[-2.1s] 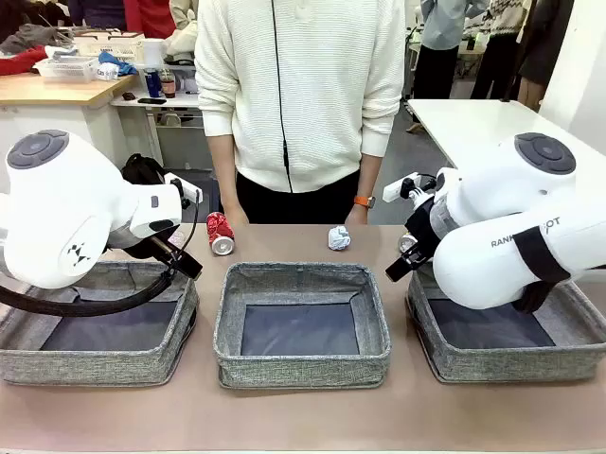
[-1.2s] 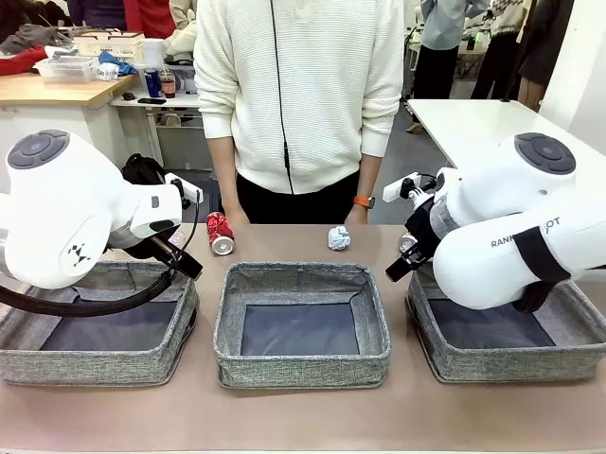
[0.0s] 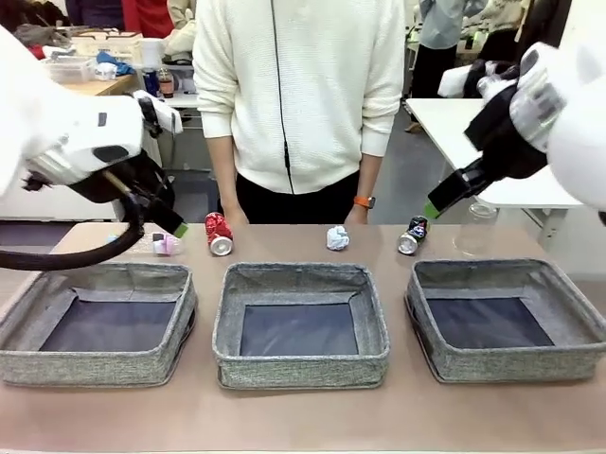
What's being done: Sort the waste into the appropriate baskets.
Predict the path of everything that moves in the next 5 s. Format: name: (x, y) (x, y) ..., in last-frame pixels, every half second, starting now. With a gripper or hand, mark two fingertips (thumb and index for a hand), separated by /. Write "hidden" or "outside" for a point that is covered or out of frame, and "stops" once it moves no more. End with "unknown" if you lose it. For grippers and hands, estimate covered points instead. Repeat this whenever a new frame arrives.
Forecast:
hand on the right: (346, 233)/(353, 245) (346, 232)/(353, 244) (348, 223)/(351, 233) (351, 214)/(348, 222) (394, 196)/(409, 204) (421, 193)/(451, 203) (423, 197)/(455, 208) stops
robot's left gripper: (181, 233)/(147, 208) (197, 224)/(189, 214) outside/(82, 172) outside/(68, 160) stops
robot's right gripper: (470, 192)/(429, 210) (473, 200)/(441, 184) (511, 157)/(518, 83) (510, 151)/(520, 77) (517, 153)/(526, 77) (517, 154)/(526, 79) (517, 154)/(526, 79) (523, 176)/(519, 128) (580, 146)/(560, 145) (602, 132)/(572, 136) (566, 181)/(559, 183)

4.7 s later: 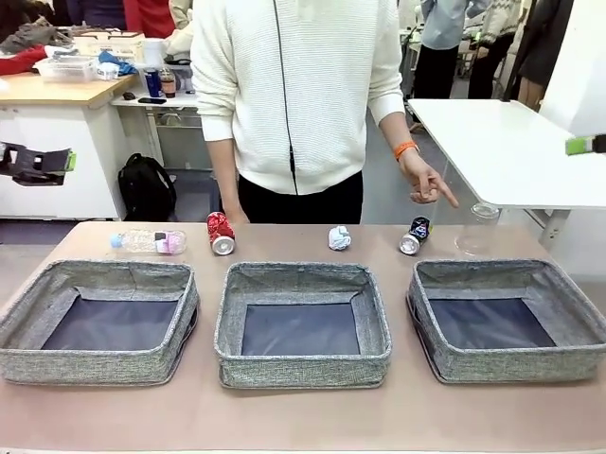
robot's right gripper: (588, 143)/(564, 145) (559, 194)/(551, 200) (555, 192)/(541, 198) (518, 196)/(506, 204) (512, 206)/(508, 218) (504, 203)/(511, 217) (497, 214)/(502, 228) (485, 221)/(490, 235) (471, 226)/(476, 239) (461, 223)/(463, 235) (460, 225)/(462, 234)

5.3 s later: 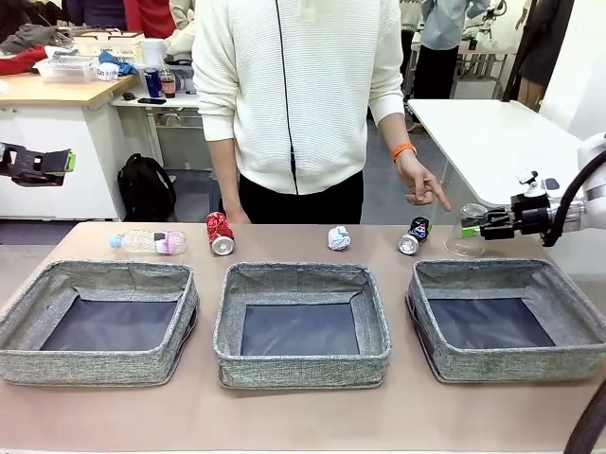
clear plastic cup: (468, 231) (485, 204) (502, 178) (519, 151) (516, 144) (513, 137) (510, 129) (507, 122) (508, 118) (515, 120) (417, 115)
hand on the right: (419, 199)/(449, 210) (395, 210)/(417, 222) (371, 221)/(385, 233) (347, 233)/(353, 245) (349, 232)/(356, 245) (351, 232)/(358, 245) (354, 232)/(361, 244) stops
robot's right gripper: (458, 229)/(458, 231) (459, 227)/(459, 230) (468, 222)/(468, 222) (503, 156)/(503, 156) (523, 145)/(523, 146) (523, 145)/(523, 146) (529, 151)/(529, 151) (517, 132)/(517, 132) (463, 110)/(462, 110) (502, 122)/(502, 122) (396, 125)/(395, 125)

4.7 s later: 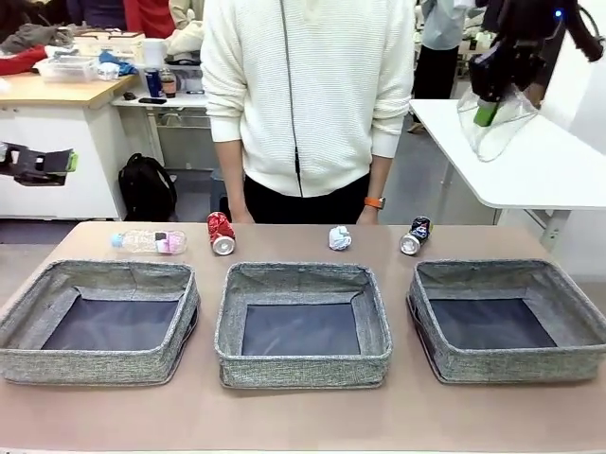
clear plastic cup: (495, 121) (365, 112) (356, 59) (335, 68) (314, 78) (313, 77) (317, 74) (320, 72) (320, 72) (320, 72) (326, 74)
hand on the right: (358, 232)/(365, 244) (356, 232)/(363, 244) (354, 232)/(361, 244) (353, 232)/(360, 244) (352, 232)/(359, 244) (352, 231)/(359, 244) (352, 231)/(358, 243) (355, 225)/(361, 237) (373, 197)/(378, 208) (405, 204)/(433, 222) (423, 217)/(465, 239)
robot's right gripper: (476, 124)/(475, 124) (352, 115)/(351, 115) (340, 65)/(339, 64) (339, 58)/(339, 58) (297, 84)/(296, 83) (307, 76)/(307, 76) stops

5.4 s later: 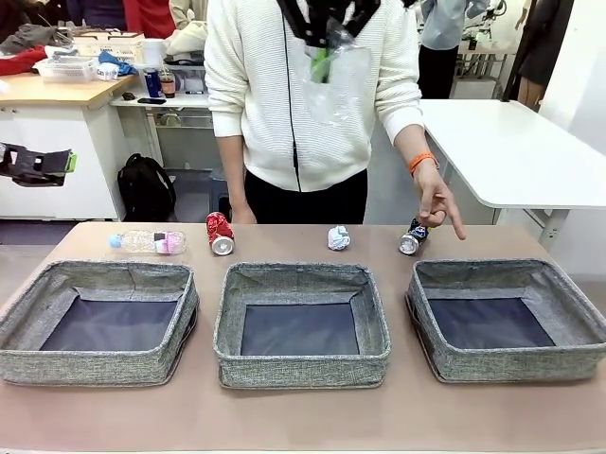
clear plastic cup: (334, 78) (476, 125) (538, 212) (539, 269) (536, 277) (497, 285) (465, 297) (462, 303) stops
hand on the left: (256, 232)/(247, 243) (256, 232)/(247, 243) (255, 232)/(246, 243) (254, 232)/(245, 243) (254, 232)/(245, 243) (254, 232)/(245, 243) (251, 232)/(242, 243) (239, 231)/(231, 243) (224, 229)/(216, 242) (219, 229)/(212, 242) (235, 229)/(226, 242)
hand on the right: (423, 217)/(464, 239) (425, 216)/(465, 239) (423, 216)/(463, 239) (423, 217)/(462, 239) (423, 217)/(463, 239) (424, 217)/(463, 239) (402, 199)/(414, 216) (366, 214)/(368, 227) (342, 232)/(349, 244) (338, 232)/(345, 245) (343, 233)/(350, 245)
robot's right gripper: (320, 81)/(319, 81) (478, 103)/(477, 103) (529, 220)/(529, 220) (526, 276)/(526, 276) (533, 275)/(509, 271) (531, 265)/(506, 261) (541, 256)/(492, 245) (477, 206)/(444, 170) (428, 137)/(436, 71) stops

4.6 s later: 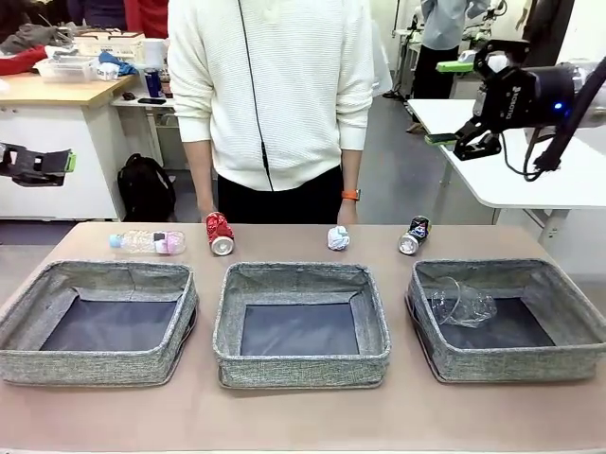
hand on the left: (219, 229)/(211, 242) (238, 229)/(229, 242) (248, 225)/(239, 237) (253, 189)/(242, 201) (233, 188)/(213, 202) (206, 198)/(176, 213) stops
robot's left gripper: outside/(68, 160) outside/(68, 160) outside/(68, 160) outside/(68, 160) outside/(68, 160) outside/(76, 163) (62, 181)/(68, 177) (68, 185)/(73, 179) (103, 226)/(119, 202) (112, 222)/(127, 197) (122, 233)/(136, 210)

